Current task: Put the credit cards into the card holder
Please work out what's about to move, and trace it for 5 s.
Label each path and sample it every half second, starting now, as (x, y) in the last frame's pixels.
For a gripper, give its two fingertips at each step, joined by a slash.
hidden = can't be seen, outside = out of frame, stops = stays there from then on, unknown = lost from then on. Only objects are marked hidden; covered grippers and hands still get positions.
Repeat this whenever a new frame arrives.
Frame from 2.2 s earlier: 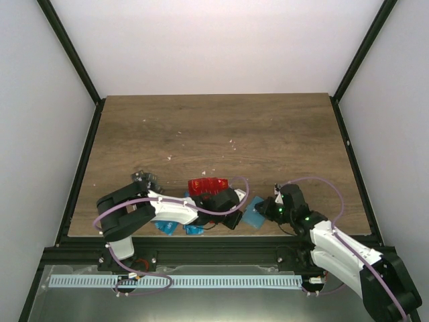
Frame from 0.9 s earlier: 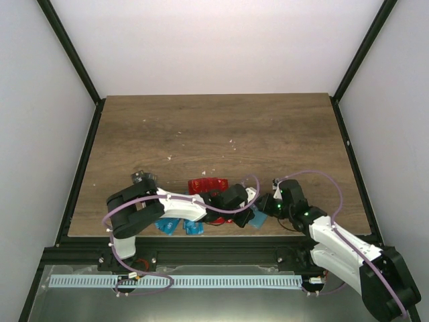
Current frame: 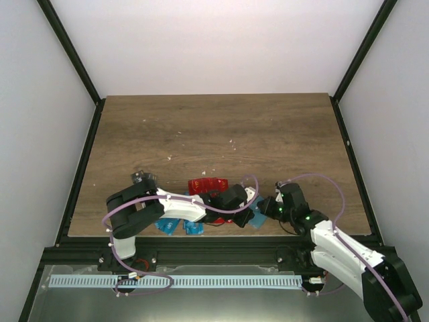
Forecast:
teal card holder: (257, 213) (257, 213) (257, 213) (256, 213) (255, 214) (256, 217) (258, 219) (259, 221) (257, 220) (254, 217) (252, 214)
robot's left gripper: (252, 216)/(253, 216) (252, 216)/(253, 216) (252, 216)/(253, 216) (252, 216)/(252, 216) (254, 213)/(254, 214) (256, 208)/(256, 208) (253, 207)/(254, 208) (256, 213)/(256, 213) (252, 214)/(253, 214) (246, 210)/(246, 210) (241, 209)/(244, 210)
robot's right gripper: (259, 203)/(259, 203) (259, 204)/(259, 204) (260, 205)/(260, 205) (259, 206)/(259, 206) (258, 207)/(258, 207) (258, 207)/(258, 207) (255, 199)/(266, 207) (260, 204)/(277, 218) (262, 212)/(274, 222) (259, 208)/(263, 213) (257, 206)/(260, 209)

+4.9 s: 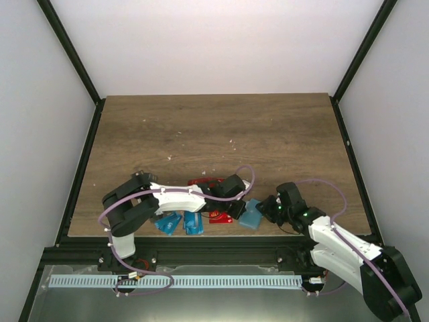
robot's left gripper: (242, 209)/(244, 210) (242, 205)/(247, 208) (244, 202)/(251, 206) (245, 203)/(251, 207) (245, 205)/(248, 206) (244, 206)/(244, 206) (247, 204)/(247, 204) (250, 204)/(250, 204) stops

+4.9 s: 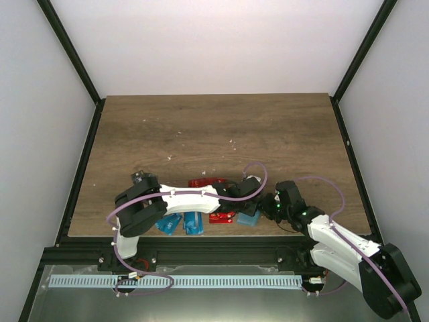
robot's left gripper: (252, 204)/(252, 204) (252, 203)/(252, 203) (245, 201)/(253, 205) (244, 209)/(251, 213) (243, 205)/(247, 208) (245, 205)/(245, 205) (245, 203)/(245, 203) (248, 206)/(248, 206) (250, 207)/(250, 207) stops

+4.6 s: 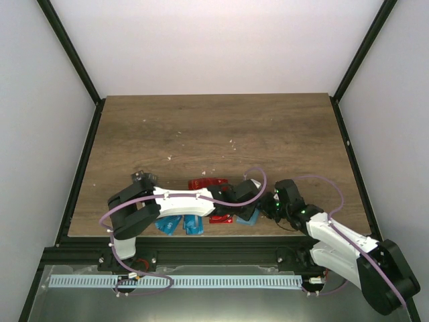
teal card holder: (248, 211) (248, 211) (249, 211) (250, 211) (251, 212) (251, 212) (248, 209) (243, 201) stops
robot's left gripper: (250, 207)/(250, 207) (251, 209)/(251, 209) (251, 209)/(251, 209) (255, 211)/(255, 211) (255, 211)/(255, 211) (255, 213)/(255, 213) (246, 201)/(253, 203) (218, 168)/(236, 173) (138, 161)/(163, 158) (111, 167)/(134, 160) (114, 155)/(136, 151)
robot's right gripper: (255, 203)/(257, 205) (255, 203)/(257, 205) (255, 203)/(257, 205) (256, 204)/(258, 206) (257, 205)/(259, 206) (257, 206)/(259, 207) (255, 202)/(265, 208) (259, 172)/(279, 179) (276, 160)/(300, 166) (288, 154)/(313, 161) (288, 152)/(313, 156)

